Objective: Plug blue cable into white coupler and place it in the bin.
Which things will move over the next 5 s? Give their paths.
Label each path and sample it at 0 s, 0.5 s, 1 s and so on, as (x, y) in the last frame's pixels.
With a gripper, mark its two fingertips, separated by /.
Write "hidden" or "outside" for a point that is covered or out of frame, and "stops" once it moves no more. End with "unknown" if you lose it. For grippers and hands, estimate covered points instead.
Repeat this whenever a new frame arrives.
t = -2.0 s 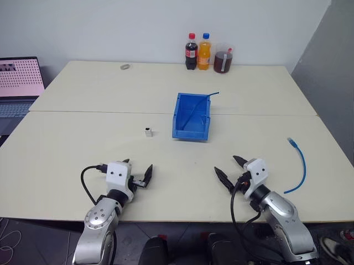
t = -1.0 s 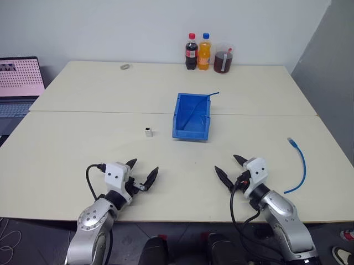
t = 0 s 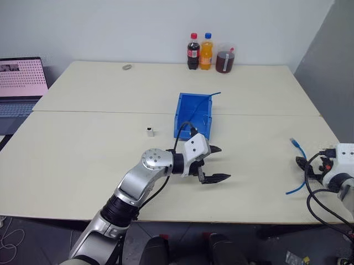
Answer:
blue cable with plug: (303, 165) (306, 167) (296, 170) (238, 168) (213, 168) (213, 167) (215, 168) (216, 169) (221, 164) (236, 148) (237, 149)
white coupler: (150, 132) (151, 132) (149, 133) (151, 131) (152, 131) stops
left gripper: (222, 150)/(231, 176) (220, 148)/(229, 173) (200, 150)/(210, 173) (159, 161)/(171, 180) (149, 161)/(161, 179) (166, 155)/(176, 174) (175, 158)/(180, 175) (181, 167)/(183, 172) (182, 168)/(183, 172) (188, 161)/(190, 164) (189, 162)/(191, 165)
right gripper: (296, 158)/(321, 150) (297, 156)/(308, 152) (282, 156)/(284, 154) (219, 160)/(220, 158) (193, 168)/(194, 158) (197, 178)/(201, 157) (199, 179)/(207, 159) (198, 183)/(206, 162) (201, 186)/(210, 165) (198, 177)/(209, 162) (192, 163)/(201, 152)

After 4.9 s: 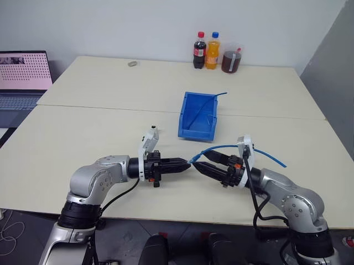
blue cable with plug: (237, 149) (238, 150) (240, 152) (239, 151) (241, 149) (241, 148) (241, 147) (241, 147) (244, 151) (259, 165) (248, 159)
white coupler: (154, 130) (154, 130) (154, 130) (155, 130) (156, 130) (156, 130) (156, 130) (156, 130) (157, 131) (184, 164) (187, 168)
left gripper: (189, 162)/(191, 165) (189, 163)/(191, 167) (189, 164)/(191, 168) (174, 156)/(182, 163) (151, 144)/(168, 153) (145, 135)/(166, 143) (147, 129)/(167, 133) (152, 130)/(160, 131) (153, 131)/(161, 134) (183, 161)/(189, 171) (186, 166)/(191, 176)
right gripper: (192, 163)/(202, 152) (192, 161)/(197, 154) (191, 160)/(193, 156) (192, 158)/(193, 155) (195, 155)/(196, 152) (196, 152)/(197, 149) (196, 151)/(198, 148) (196, 151)/(198, 148) (197, 154)/(199, 151) (206, 170)/(207, 166) (198, 169)/(200, 165)

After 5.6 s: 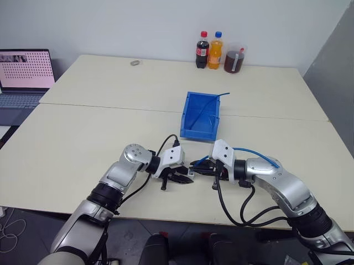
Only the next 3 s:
blue cable with plug: (236, 152) (231, 151) (228, 150) (231, 143) (241, 114) (224, 107) (223, 130)
white coupler: (191, 173) (190, 174) (189, 174) (190, 166) (193, 135) (199, 120) (195, 122)
left gripper: (190, 171)/(194, 182) (189, 171)/(193, 182) (189, 171)/(192, 182) (185, 157)/(190, 172) (165, 120)/(176, 141) (163, 119)/(175, 139) (149, 116)/(164, 133)
right gripper: (189, 168)/(190, 163) (188, 169)/(188, 165) (187, 171)/(187, 166) (188, 161)/(189, 157) (198, 128)/(200, 123) (216, 115)/(223, 101) (246, 135)/(253, 117)

